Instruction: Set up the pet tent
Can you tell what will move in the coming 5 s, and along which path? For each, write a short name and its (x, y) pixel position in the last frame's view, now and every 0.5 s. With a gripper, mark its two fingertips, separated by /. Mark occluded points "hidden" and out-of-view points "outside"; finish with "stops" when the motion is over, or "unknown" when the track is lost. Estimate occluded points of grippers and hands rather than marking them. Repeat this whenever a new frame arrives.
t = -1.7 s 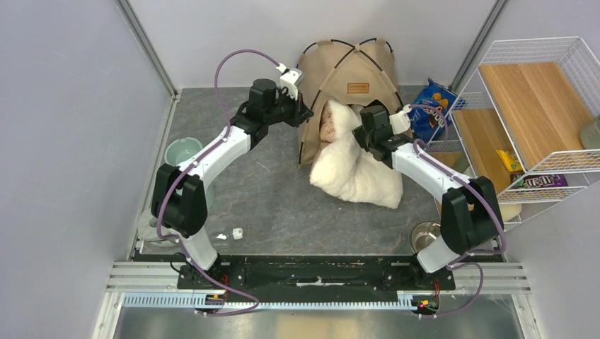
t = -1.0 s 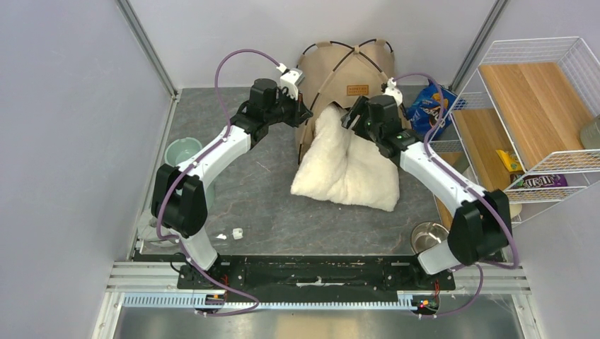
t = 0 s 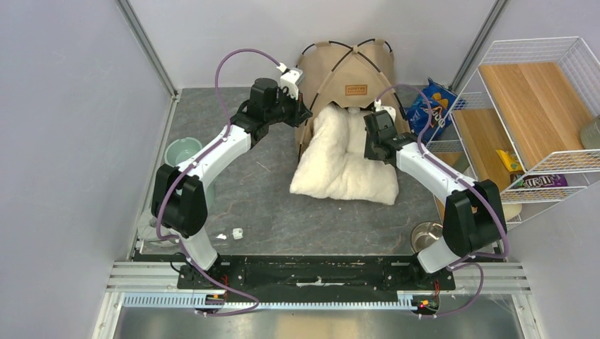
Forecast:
white fluffy cushion: (345, 157) (345, 148) (346, 142) (347, 142) (348, 142) (350, 138) (352, 135) (351, 136) (351, 136) (350, 133) (350, 131)
robot's right gripper: (373, 153)/(373, 153) (367, 120)/(367, 120) (360, 123)/(377, 123) (344, 122)/(369, 119) (323, 145)/(323, 145) (348, 124)/(348, 124) (337, 122)/(338, 122) (348, 113)/(371, 120) (369, 138)/(372, 138) (367, 121)/(367, 121) (365, 109)/(365, 109)

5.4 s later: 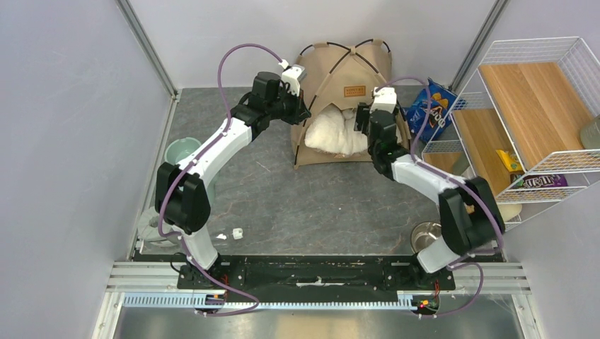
robot's left gripper: (310, 114)/(310, 114) (310, 114)/(310, 114) (301, 120)/(312, 125) (304, 129)/(304, 129) (304, 129)/(304, 129) (304, 129)/(304, 129) (305, 126)/(305, 126) (298, 121)/(298, 121) (276, 111)/(292, 115) (217, 143)/(237, 137) (204, 163)/(221, 154)
robot's right gripper: (362, 113)/(383, 114) (354, 130)/(379, 130) (338, 147)/(362, 146) (335, 146)/(358, 147) (331, 131)/(354, 131) (331, 128)/(354, 128) (330, 138)/(353, 137) (341, 138)/(365, 135) (353, 137)/(380, 138) (351, 151)/(376, 152) (346, 155)/(369, 156)

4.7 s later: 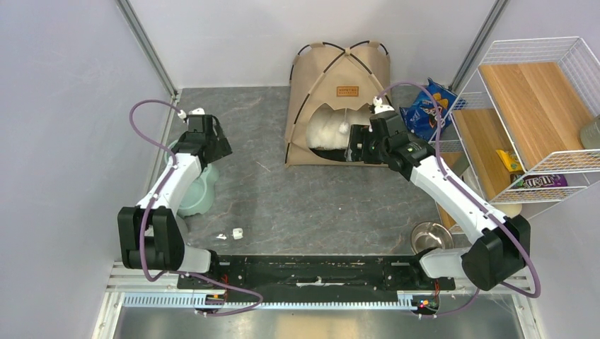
mint green double pet feeder: (189, 176) (192, 176) (205, 175) (220, 171) stops
clear bottle with white cap: (215, 235) (215, 235) (215, 235) (215, 235) (215, 235) (215, 235) (218, 234) (220, 232) (226, 223) (241, 188) (256, 146)
robot's left gripper: (206, 158)/(225, 150) (205, 167)/(222, 159) (221, 162)/(233, 155) (238, 156)/(246, 152) (211, 145)/(225, 138) (192, 153)/(208, 143) (189, 155)/(205, 146) (188, 156)/(204, 147) (192, 151)/(209, 142) (205, 146)/(222, 137) (224, 138)/(240, 123)
robot's right gripper: (347, 154)/(371, 155) (345, 156)/(369, 157) (335, 159)/(356, 159) (291, 195)/(304, 185) (254, 226)/(261, 210) (240, 239)/(244, 223) (236, 239)/(239, 228) (237, 239)/(238, 232) (255, 232)/(257, 224) (271, 201)/(275, 192) (279, 170)/(286, 163)

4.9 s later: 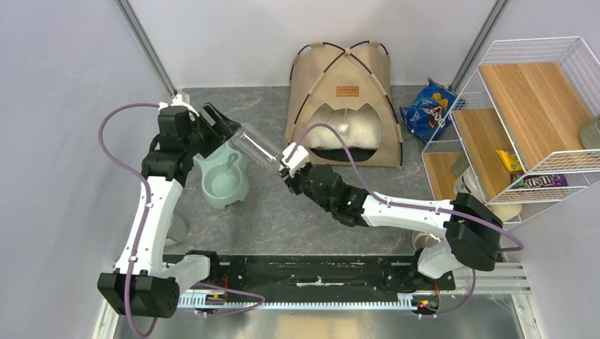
clear bottle with white cap: (256, 147) (257, 141) (252, 142) (236, 147) (224, 141) (225, 140) (225, 139) (228, 138) (233, 135) stops
robot's left gripper: (223, 140)/(239, 125) (241, 127)/(251, 111) (240, 122)/(250, 111) (213, 129)/(231, 124) (202, 118)/(222, 115) (208, 124)/(228, 123) (209, 125)/(229, 124) (216, 128)/(235, 128) (221, 119)/(241, 119) (220, 118)/(242, 117) (209, 122)/(233, 119)
robot's right gripper: (279, 171)/(286, 164) (276, 162)/(284, 155) (271, 170)/(291, 152) (289, 168)/(313, 153) (304, 164)/(328, 154) (309, 163)/(334, 153) (312, 163)/(337, 154) (313, 162)/(338, 153) (318, 162)/(343, 154) (326, 163)/(351, 158) (341, 169)/(367, 167)

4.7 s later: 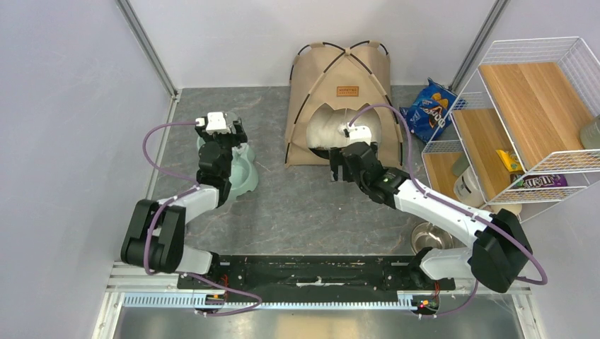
stainless steel bowl: (431, 240) (431, 240) (431, 240) (431, 240) (430, 239) (411, 220) (382, 199) (361, 183) (352, 174) (351, 177) (339, 169)
robot's left gripper: (216, 119)/(238, 117) (209, 124)/(233, 122) (198, 119)/(224, 115) (198, 115)/(224, 110) (197, 118)/(222, 112) (208, 120)/(232, 118) (260, 118)/(278, 127) (325, 158)/(340, 173) (340, 165)/(354, 179) (341, 165)/(341, 165) (334, 163)/(334, 163)
robot's right gripper: (333, 167)/(359, 163) (342, 171)/(369, 170) (371, 184)/(395, 190) (405, 218)/(424, 230) (409, 224)/(417, 231) (403, 212)/(403, 212) (377, 183)/(377, 183) (366, 165)/(366, 165) (358, 161)/(358, 161) (356, 159)/(356, 162) (358, 146)/(363, 172)

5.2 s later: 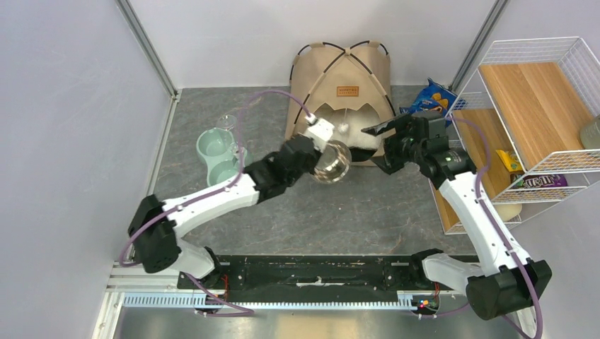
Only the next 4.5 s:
stainless steel bowl: (330, 162) (247, 96) (202, 115) (207, 130) (213, 139) stops
robot's left gripper: (315, 150)/(315, 150) (228, 95)/(228, 95) (171, 121)/(171, 121) (197, 140)/(197, 140) (201, 146)/(203, 143) (194, 150)/(207, 136) (182, 145)/(197, 130) (188, 171)/(204, 157) (189, 178)/(206, 165) (191, 182)/(208, 174)
robot's right gripper: (363, 132)/(371, 157) (363, 123)/(374, 146) (362, 127)/(374, 150) (365, 131)/(377, 153) (365, 131)/(376, 153) (364, 131)/(376, 153) (376, 137)/(394, 156) (388, 145)/(413, 159) (407, 134)/(434, 146) (415, 152)/(441, 157)

